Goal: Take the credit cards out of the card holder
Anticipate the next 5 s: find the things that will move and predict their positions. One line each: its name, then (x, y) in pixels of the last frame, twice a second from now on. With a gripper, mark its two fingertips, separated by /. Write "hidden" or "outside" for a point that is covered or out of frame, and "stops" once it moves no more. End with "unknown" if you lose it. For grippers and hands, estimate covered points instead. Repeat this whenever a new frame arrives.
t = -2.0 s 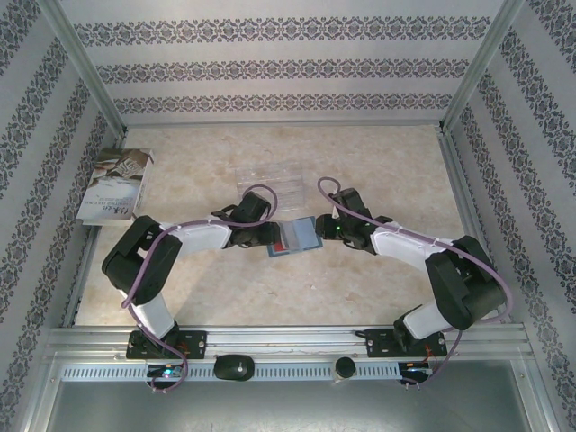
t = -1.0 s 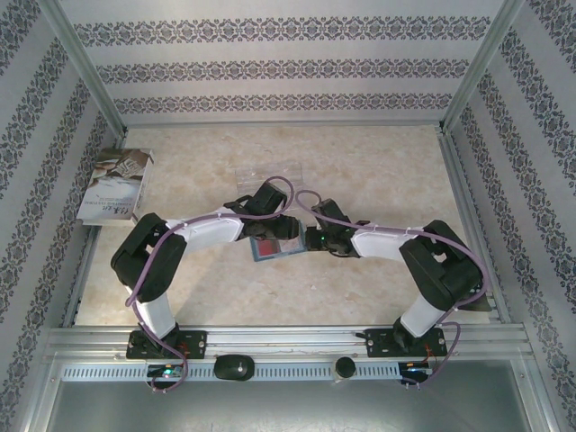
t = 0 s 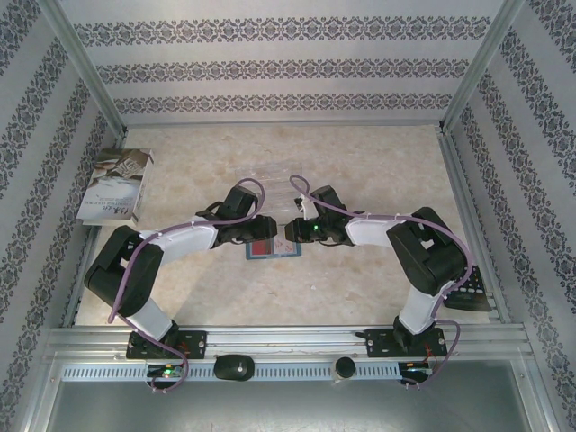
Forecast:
blue card holder: (274, 242) (274, 242) (275, 242) (275, 242) (275, 242) (276, 242) (277, 243) (281, 242) (285, 239) stops
pale pink patterned card: (284, 241) (284, 241) (286, 241) (286, 241) (286, 241) (285, 241) (282, 241) (276, 241) (270, 236) (269, 223) (268, 214)
robot's left gripper: (264, 233)/(274, 231) (267, 229)/(278, 227) (274, 234)/(283, 233) (273, 235)/(281, 234) (275, 236)/(278, 236) (276, 236)/(276, 236) (274, 236)/(274, 236) (268, 235)/(268, 235) (262, 236)/(262, 236) (260, 217)/(260, 217) (258, 208)/(258, 208)
robot's right gripper: (285, 234)/(288, 234) (285, 235)/(288, 235) (289, 239)/(290, 240) (289, 239)/(290, 239) (289, 239)/(290, 239) (287, 238)/(292, 239) (288, 237)/(293, 238) (293, 234)/(299, 236) (292, 228)/(299, 229) (277, 219)/(283, 220) (273, 209)/(275, 210)

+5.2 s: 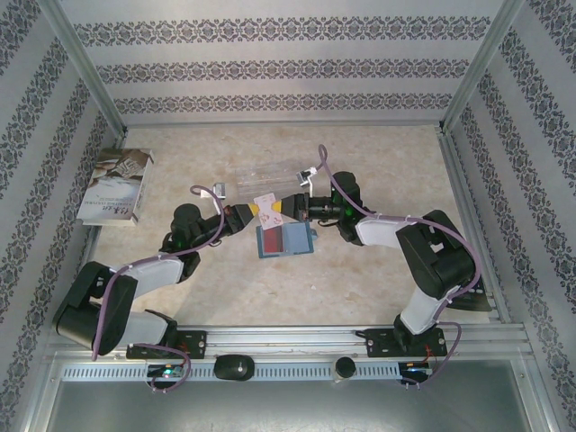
pale pink patterned card: (268, 212) (268, 174) (265, 169) (261, 172) (257, 175) (255, 177) (254, 177) (253, 179) stops
robot's left gripper: (257, 208)/(257, 208) (227, 193)/(242, 188) (199, 203)/(221, 193) (192, 213)/(217, 200) (193, 215)/(217, 202) stops
robot's right gripper: (273, 208)/(273, 208) (273, 175)/(273, 175) (261, 173)/(261, 173) (254, 166)/(254, 166) (253, 167)/(253, 167) (254, 179)/(254, 179) (252, 178)/(252, 177) (252, 179)/(252, 179) (250, 183)/(250, 183) (248, 182)/(248, 176) (245, 174)/(246, 166)

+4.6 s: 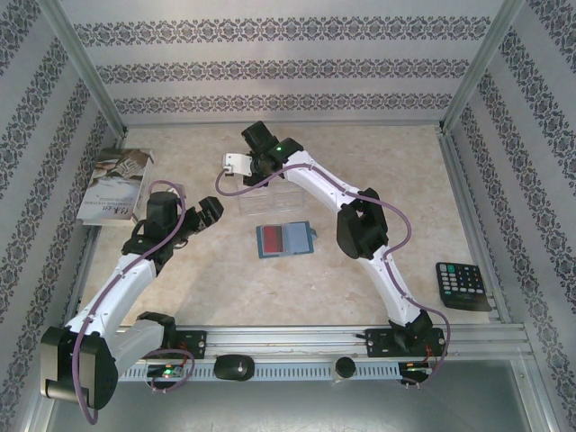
robot's left gripper: (194, 220)/(218, 206) (194, 219)/(217, 205) (202, 219)/(220, 204) (221, 231)/(237, 220) (220, 232)/(237, 222) (220, 231)/(237, 221) (227, 238)/(242, 230) (229, 240)/(244, 232) (230, 240)/(245, 231) (230, 240)/(245, 231) (240, 235)/(250, 229)
robot's right gripper: (247, 180)/(248, 173) (244, 172)/(246, 163) (255, 164)/(263, 157) (274, 247)/(281, 242) (267, 244)/(275, 238) (267, 244)/(270, 242) (266, 242)/(266, 242) (269, 242)/(277, 236) (265, 243)/(273, 236) (267, 240)/(267, 240) (268, 241)/(268, 241)

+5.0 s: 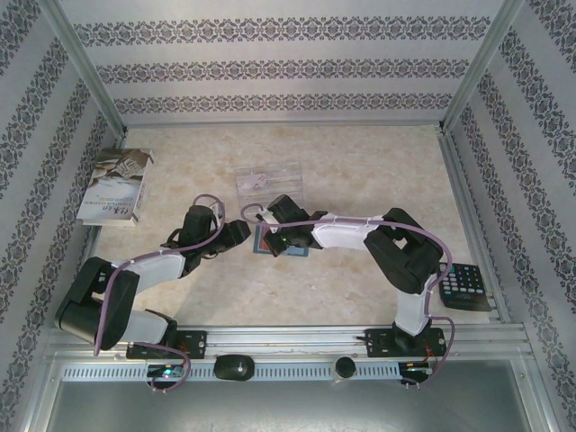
red VIP card: (268, 237) (268, 237) (268, 237) (269, 236) (270, 236) (272, 236) (270, 235) (269, 235) (269, 236) (280, 237) (287, 238)
robot's left gripper: (240, 235)/(250, 230) (249, 231)/(259, 226) (246, 227)/(258, 221) (246, 229)/(258, 222) (249, 229)/(259, 224) (255, 228)/(262, 224) (263, 226)/(263, 226) (263, 226)/(263, 226) (266, 226)/(269, 224) (286, 226)/(291, 222) (281, 218)/(289, 214)
robot's right gripper: (268, 241)/(268, 241) (269, 237)/(270, 236) (271, 232)/(280, 228) (274, 235)/(275, 235) (274, 234)/(274, 234) (273, 233)/(273, 233) (271, 233)/(271, 233) (280, 222)/(287, 220) (299, 230)/(300, 230) (299, 230)/(303, 230) (296, 226)/(301, 225)

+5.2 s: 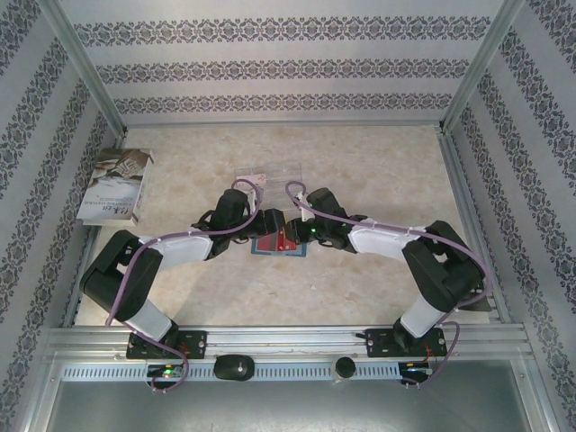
red VIP card: (287, 238) (286, 238) (284, 237) (283, 236) (282, 235) (278, 235) (269, 233) (266, 229) (270, 219) (276, 210) (274, 195)
robot's left gripper: (276, 223)/(286, 220) (276, 234)/(285, 230) (273, 236)/(280, 233) (275, 236)/(280, 234) (277, 236)/(277, 236) (272, 236)/(272, 236) (264, 233)/(264, 233) (259, 229)/(259, 229) (263, 218)/(263, 218) (268, 212)/(268, 212) (260, 206)/(264, 203)
robot's right gripper: (286, 231)/(289, 230) (290, 238)/(290, 238) (289, 235)/(289, 235) (287, 234)/(287, 234) (287, 234)/(287, 234) (285, 233)/(290, 233) (286, 232)/(291, 232) (290, 233)/(296, 233) (280, 220)/(287, 220) (276, 211)/(280, 211) (274, 205)/(274, 205)

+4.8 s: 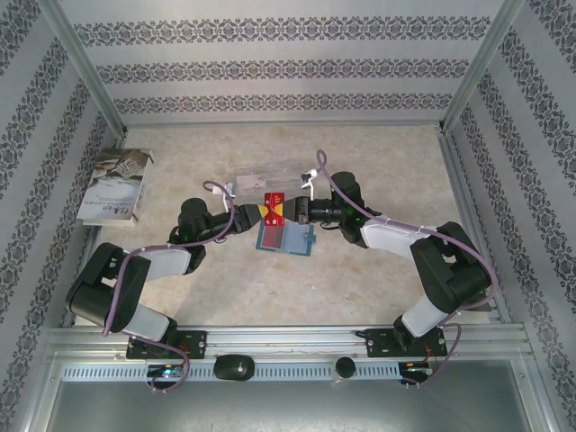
red VIP card: (275, 209) (272, 175) (262, 161) (253, 165) (257, 172) (264, 180) (270, 191) (271, 203) (270, 209) (274, 202) (268, 191)
robot's left gripper: (265, 211)/(267, 210) (252, 190)/(255, 187) (248, 180)/(250, 178) (246, 172)/(247, 171) (246, 176)/(246, 176) (255, 191)/(255, 191) (267, 178)/(267, 178) (263, 205)/(263, 205) (265, 208)/(265, 208) (260, 196)/(266, 207) (232, 176)/(246, 181)
robot's right gripper: (276, 210)/(276, 210) (274, 181)/(274, 181) (261, 162)/(261, 162) (254, 167)/(254, 167) (262, 177)/(264, 180) (289, 184)/(292, 185) (298, 173)/(302, 171) (283, 183)/(286, 180) (272, 203)/(274, 200) (274, 201)/(274, 201) (274, 173)/(274, 173)

